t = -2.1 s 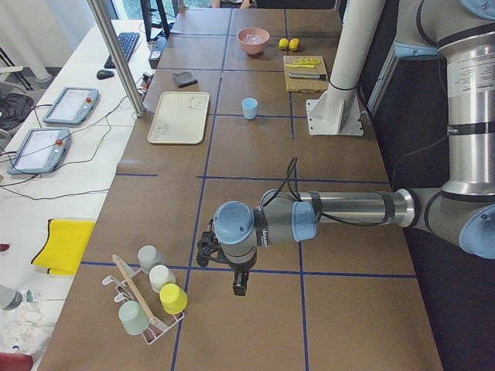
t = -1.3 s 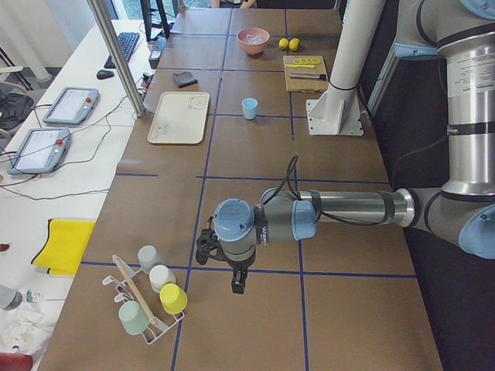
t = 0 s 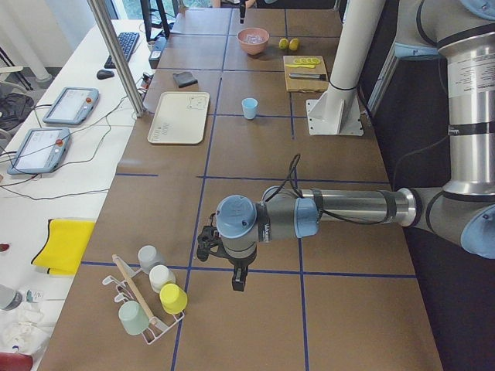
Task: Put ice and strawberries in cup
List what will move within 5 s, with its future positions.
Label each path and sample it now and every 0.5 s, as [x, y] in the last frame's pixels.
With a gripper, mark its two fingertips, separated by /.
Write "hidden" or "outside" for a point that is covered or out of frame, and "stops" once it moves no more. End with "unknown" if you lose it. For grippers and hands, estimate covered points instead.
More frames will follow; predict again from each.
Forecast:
clear ice cube: [249, 39] [249, 39] [249, 39] [249, 39] [249, 39] [248, 37] [246, 32] [244, 31] [242, 34] [241, 37] [245, 53]
robot's right gripper: [240, 23]/[239, 17] [242, 30]/[242, 23] [243, 36]/[243, 29] [244, 39]/[244, 33] [247, 40]/[246, 34] [247, 39]/[247, 37] [245, 34]/[245, 32] [241, 25]/[241, 24] [239, 28]/[239, 26] [238, 36]/[238, 35] [244, 48]/[243, 46]

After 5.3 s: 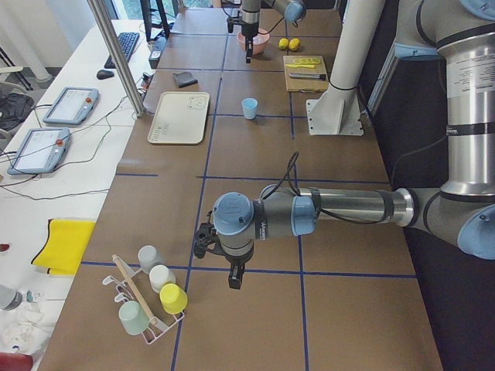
clear ice cube: [248, 63] [249, 79] [249, 95] hidden hidden hidden hidden hidden hidden hidden hidden
robot's right gripper: [246, 62]/[245, 59] [242, 87]/[242, 84] [246, 97]/[246, 94] [248, 99]/[247, 95] [247, 100]/[247, 89] [235, 85]/[235, 75] [230, 61]/[228, 52] [234, 42]/[230, 34] [241, 28]/[236, 20] [246, 26]/[242, 19] [247, 31]/[243, 23]

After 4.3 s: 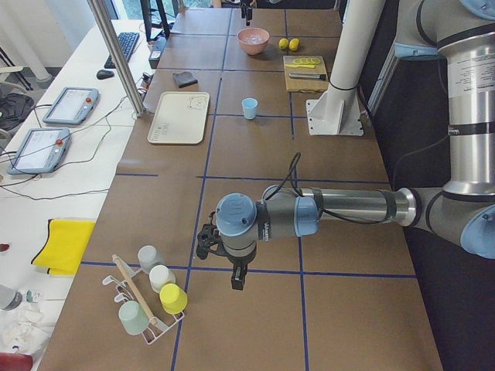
clear ice cube: [255, 41] [255, 41] [255, 41] [255, 41] [255, 41] [255, 42] [255, 42] [253, 39] [252, 36] [244, 33] [240, 36]
robot's right gripper: [246, 26]/[241, 19] [247, 29]/[243, 22] [249, 34]/[245, 27] [251, 38]/[247, 31] [252, 40]/[249, 34] [253, 42]/[250, 36] [254, 43]/[251, 38] [254, 42]/[252, 40] [251, 38]/[250, 36] [241, 28]/[240, 26] [236, 35]/[236, 33]

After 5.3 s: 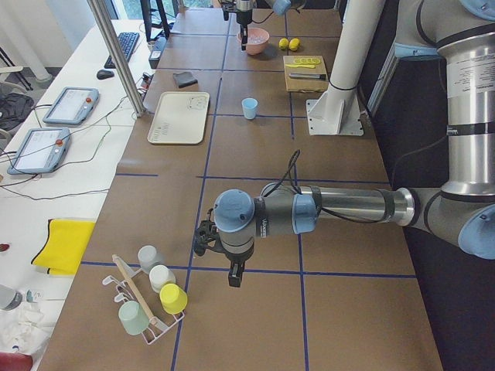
clear ice cube: [244, 50] [247, 66] [250, 82] [253, 96] [252, 101] hidden hidden hidden hidden hidden hidden
robot's right gripper: [241, 49]/[241, 47] [246, 72]/[246, 70] [247, 85]/[247, 82] [251, 96]/[251, 93] [250, 100]/[250, 96] [248, 99]/[247, 88] [238, 79]/[237, 70] [236, 56]/[233, 48] [241, 37]/[236, 29] [249, 25]/[243, 18] [255, 24]/[249, 17]

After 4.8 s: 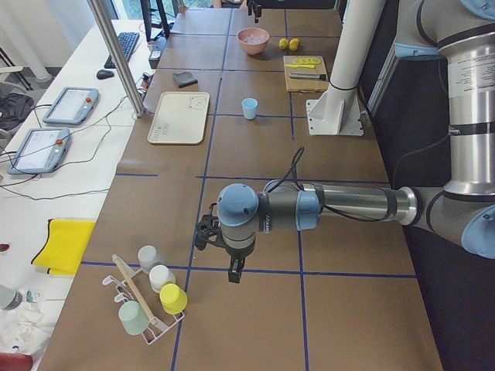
clear ice cube: [260, 39] [260, 39] [260, 39] [260, 39] [260, 39] [260, 39] [261, 39] [262, 38] [255, 39] [248, 40] [240, 42]
robot's right gripper: [254, 23]/[248, 16] [254, 27]/[249, 20] [255, 36]/[250, 29] [258, 39]/[253, 33] [260, 40]/[255, 34] [261, 41]/[256, 35] [260, 41]/[258, 38] [261, 39]/[259, 37] [256, 35]/[254, 33] [245, 30]/[244, 28] [237, 40]/[236, 37]

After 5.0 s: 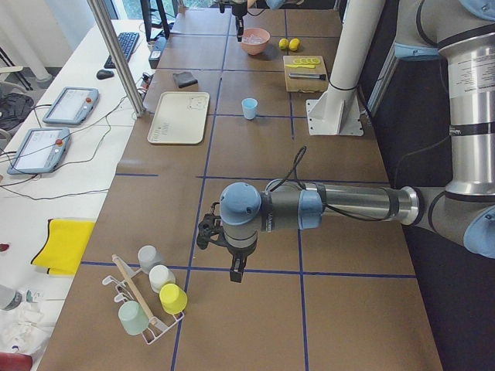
clear ice cube: [240, 42] [241, 63] [243, 82] [246, 95] hidden hidden hidden hidden hidden hidden hidden
robot's left gripper: [239, 275]/[246, 246] [238, 274]/[245, 245] [238, 271]/[246, 242] [238, 271]/[246, 242] [239, 271]/[246, 242] [239, 271]/[246, 242] [238, 268]/[246, 239] [236, 264]/[244, 236] [231, 260]/[240, 232] [230, 256]/[239, 228] [230, 253]/[237, 224]
robot's right gripper: [237, 41]/[237, 39] [240, 62]/[240, 59] [241, 85]/[241, 81] [244, 97]/[244, 93] [246, 99]/[246, 94] [244, 98]/[243, 86] [224, 74]/[224, 64] [213, 41]/[211, 33] [212, 12]/[208, 5] [226, 2]/outside [244, 4]/outside

